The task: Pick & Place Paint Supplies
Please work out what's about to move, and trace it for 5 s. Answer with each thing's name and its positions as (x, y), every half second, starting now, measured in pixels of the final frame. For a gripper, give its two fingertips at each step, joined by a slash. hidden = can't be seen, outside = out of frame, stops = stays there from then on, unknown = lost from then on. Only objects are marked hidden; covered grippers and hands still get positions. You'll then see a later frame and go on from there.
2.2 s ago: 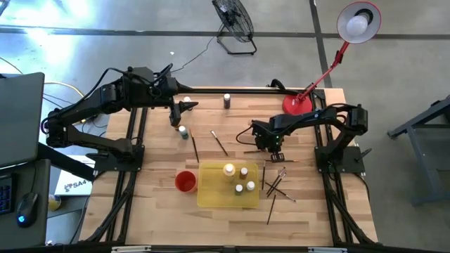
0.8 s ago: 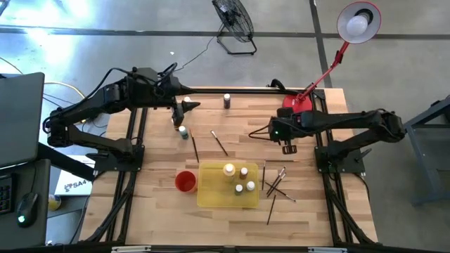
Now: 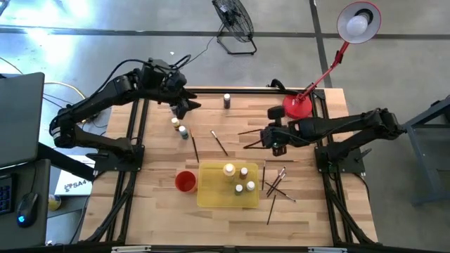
dark thin paintbrush: (255, 131) (237, 123) (230, 126) (230, 126) (228, 133) (228, 133) (229, 132) (229, 132) (230, 128) (234, 119) (238, 111)
robot's left gripper: (197, 97)/(201, 105) (201, 107)/(203, 113) (215, 119)/(215, 121) (222, 129)/(222, 129) (225, 131)/(227, 131) (225, 142)/(227, 142) (228, 140)/(228, 140) (228, 141)/(228, 141) (229, 139)/(229, 139) (229, 124)/(229, 124) (238, 118)/(237, 118)
robot's right gripper: (267, 128)/(267, 128) (252, 116)/(252, 116) (245, 116)/(245, 116) (245, 116)/(245, 115) (243, 124)/(243, 123) (244, 121)/(244, 121) (244, 121)/(244, 121) (244, 121)/(244, 121) (246, 115)/(246, 112) (269, 107)/(274, 100) (260, 125)/(263, 119)

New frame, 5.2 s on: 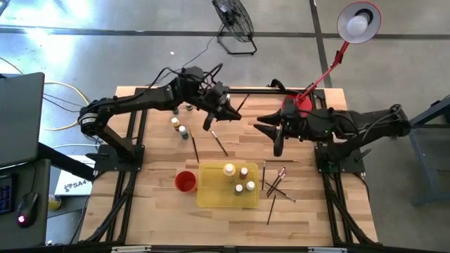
dark thin paintbrush: (240, 108) (243, 115) (244, 122) (244, 125) (245, 127) (246, 130) (246, 134) (244, 134) (242, 134) (230, 129) (199, 135)
robot's left gripper: (241, 119)/(241, 119) (247, 122)/(247, 123) (249, 126)/(249, 126) (249, 129)/(249, 130) (249, 129)/(249, 130) (249, 128)/(249, 131) (249, 129)/(248, 132) (248, 132)/(248, 132) (248, 131)/(248, 131) (234, 123)/(234, 123) (199, 132)/(199, 132)
robot's right gripper: (255, 125)/(257, 119) (252, 117)/(253, 112) (247, 120)/(248, 114) (246, 119)/(247, 115) (246, 118)/(247, 117) (247, 123)/(247, 123) (240, 132)/(240, 132) (239, 133)/(239, 132) (239, 134)/(240, 129) (264, 129)/(263, 120) (266, 127)/(266, 119)

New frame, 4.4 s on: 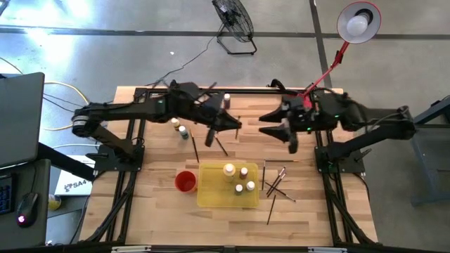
dark thin paintbrush: (238, 128) (200, 132) (193, 149) (186, 166) (183, 174) (185, 178) (186, 181) stops
robot's left gripper: (242, 125)/(242, 126) (204, 129)/(204, 130) (192, 152)/(192, 153) (185, 171)/(185, 171) (188, 174)/(187, 174) (188, 178)/(188, 179) (190, 174)/(189, 180) (188, 163)/(186, 171) (182, 146)/(180, 154) (181, 138)/(180, 146) (180, 136)/(181, 144)
robot's right gripper: (259, 130)/(258, 120) (266, 129)/(266, 121) (265, 123)/(267, 115) (265, 119)/(268, 112) (264, 120)/(266, 113) (261, 122)/(263, 115) (260, 126)/(262, 119) (260, 129)/(261, 121) (261, 128)/(262, 121) (277, 141)/(278, 136) (283, 148)/(284, 143)

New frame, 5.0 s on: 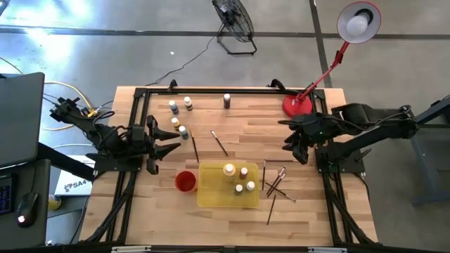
robot's left gripper: (180, 136)/(181, 144) (180, 135)/(181, 144) (180, 133)/(181, 142) (180, 133)/(181, 141) (180, 133)/(181, 141) (179, 130)/(181, 138) (179, 128)/(181, 136) (178, 127)/(181, 135) (175, 121)/(178, 129) (173, 119)/(177, 127) (172, 117)/(176, 125)
robot's right gripper: (283, 148)/(284, 143) (294, 152)/(296, 148) (297, 159)/(298, 154) (299, 165)/(299, 162) (299, 165)/(299, 161) (293, 164)/(296, 161) (286, 162)/(290, 162) (284, 158)/(288, 161) (285, 162)/(288, 164) (293, 166)/(295, 166) (297, 165)/(298, 165)

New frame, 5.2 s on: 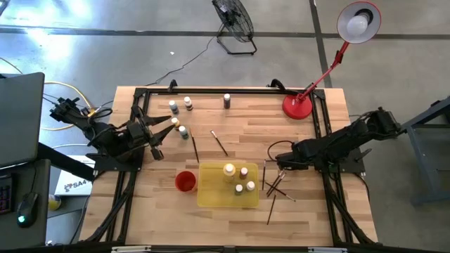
brown thin paintbrush: (281, 161) (282, 158) (281, 158) (281, 160) (281, 160) (281, 160) (280, 160) (281, 160) (281, 160) (277, 155) (266, 131)
robot's right gripper: (297, 162)/(297, 162) (291, 150)/(291, 150) (284, 143)/(284, 143) (282, 137)/(283, 137) (283, 140)/(283, 140) (278, 138)/(283, 139) (279, 140)/(282, 140) (281, 140)/(281, 140) (279, 139)/(279, 139) (274, 134)/(274, 134) (271, 113)/(271, 113)

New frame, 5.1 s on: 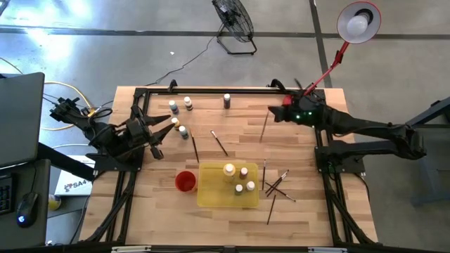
brown thin paintbrush: (264, 126) (257, 122) (248, 127) (238, 136) (233, 141) (234, 141) (234, 141) (234, 141) (234, 142) (231, 141) (217, 145)
robot's left gripper: (172, 116)/(175, 123) (175, 123)/(177, 130) (185, 133)/(186, 139) (215, 128)/(215, 133) (226, 131)/(226, 136) (239, 127)/(238, 136) (241, 131)/(240, 137) (241, 134)/(241, 135) (241, 134)/(241, 134) (241, 134)/(241, 134) (213, 141)/(213, 141)
robot's right gripper: (269, 107)/(269, 107) (263, 104)/(263, 104) (255, 111)/(255, 110) (238, 117)/(238, 117) (234, 125)/(234, 125) (234, 125)/(234, 125) (234, 125)/(234, 125) (234, 125)/(234, 124) (234, 125)/(234, 125) (237, 125)/(237, 123) (254, 124)/(254, 119)

